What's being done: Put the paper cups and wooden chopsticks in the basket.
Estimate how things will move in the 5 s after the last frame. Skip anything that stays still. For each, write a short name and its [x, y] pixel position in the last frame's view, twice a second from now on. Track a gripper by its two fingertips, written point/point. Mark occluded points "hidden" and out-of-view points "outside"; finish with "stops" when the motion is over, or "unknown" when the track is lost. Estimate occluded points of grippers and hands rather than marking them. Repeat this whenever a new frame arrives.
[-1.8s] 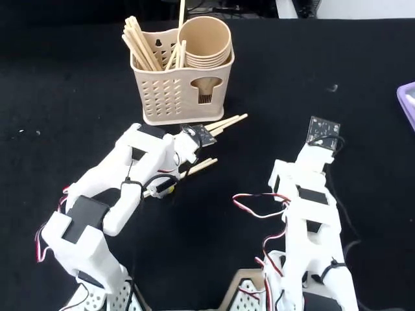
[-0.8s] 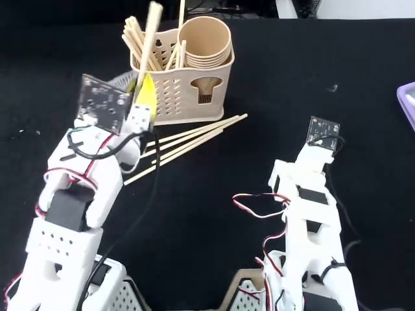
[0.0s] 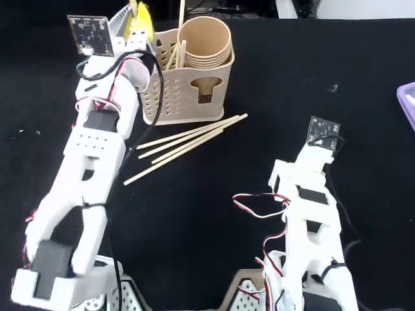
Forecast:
wooden chopstick: [145, 39] [155, 55] [159, 61] stops
wooden chopstick: [143, 40] [149, 59] [151, 68] stops
wooden chopstick: [174, 157] [174, 157] [174, 157] [174, 157] [174, 156] [175, 155] [175, 154] [174, 158] [170, 164] [163, 177] [165, 185]
wooden chopstick: [200, 139] [200, 139] [200, 139] [200, 139] [200, 139] [200, 139] [200, 139] [198, 143] [194, 150] [188, 164] [191, 172]
left gripper: [131, 4]/[141, 3] [127, 20]/[141, 19] [141, 99]/[157, 104] [148, 155]/[161, 168] [149, 156]/[162, 173] [157, 151]/[168, 167] [162, 149]/[172, 163] [166, 155]/[172, 164] [164, 163]/[168, 169] [158, 175]/[163, 181] [161, 180]/[167, 191]

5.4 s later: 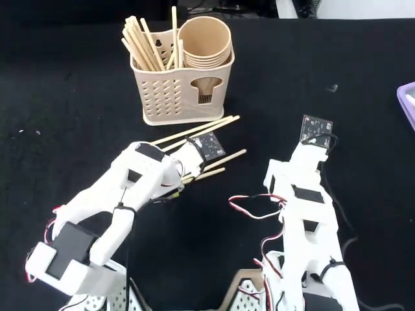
wooden chopstick: [172, 186] [171, 185] [158, 146] [155, 104] [153, 61] [149, 44] [152, 52] [157, 60] stops
wooden chopstick: [197, 173] [197, 172] [172, 141] [163, 97] [154, 53] [148, 35] [149, 47] [154, 60] stops
left gripper: [167, 179]/[176, 196] [171, 181]/[175, 187] [147, 154]/[151, 159] [143, 93]/[150, 96] [139, 33]/[148, 32] [135, 13]/[144, 11] [132, 16]/[144, 14] [119, 44]/[134, 42] [122, 95]/[138, 99] [142, 143]/[157, 157] [151, 136]/[161, 150]

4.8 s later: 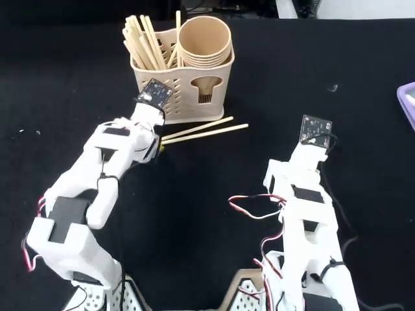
wooden chopstick: [182, 133] [182, 133] [180, 135] [173, 162] [174, 183] [173, 183] [170, 163] [168, 151] [172, 171] [173, 181] [172, 183]
wooden chopstick: [195, 136] [195, 136] [188, 131] [183, 163] [184, 185] [185, 186] [178, 186] [173, 186] [174, 186] [175, 190] [174, 193]
left gripper: [150, 136]/[161, 151] [153, 136]/[162, 150] [154, 142]/[158, 148] [143, 171]/[147, 177] [147, 189]/[153, 198] [163, 181]/[173, 198] [155, 165]/[162, 175] [150, 155]/[154, 162] [155, 174]/[160, 184] [160, 181]/[166, 190] [165, 181]/[173, 192]

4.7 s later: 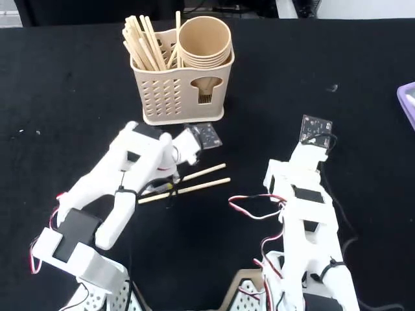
wooden chopstick: [173, 183] [171, 184] [171, 184] [169, 185] [156, 146] [138, 79] [137, 49] [147, 44] [158, 58] [164, 60] [164, 60]
wooden chopstick: [175, 192] [173, 193] [172, 191] [170, 189] [156, 148] [136, 80] [134, 50] [143, 44] [152, 60] stops
left gripper: [161, 181]/[169, 189] [168, 180]/[176, 194] [171, 180]/[178, 193] [173, 182]/[178, 190] [157, 133]/[163, 137] [128, 50]/[139, 51] [123, 18]/[136, 16] [132, 20]/[148, 17] [123, 28]/[143, 26] [91, 92]/[109, 90] [73, 172]/[84, 170]

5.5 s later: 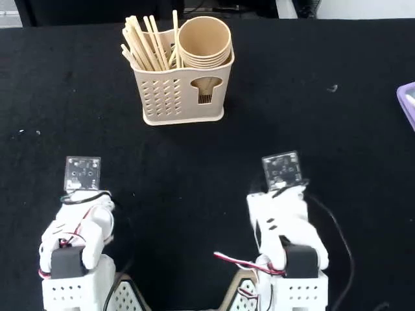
left gripper: [88, 204]/[95, 204] [82, 213]/[89, 212] [90, 215]/[97, 215] [97, 217]/[104, 218] stops
right gripper: [274, 205]/[281, 204] [270, 217]/[277, 216] [274, 217]/[281, 216] [278, 216]/[285, 216] [275, 216]/[282, 216] stops

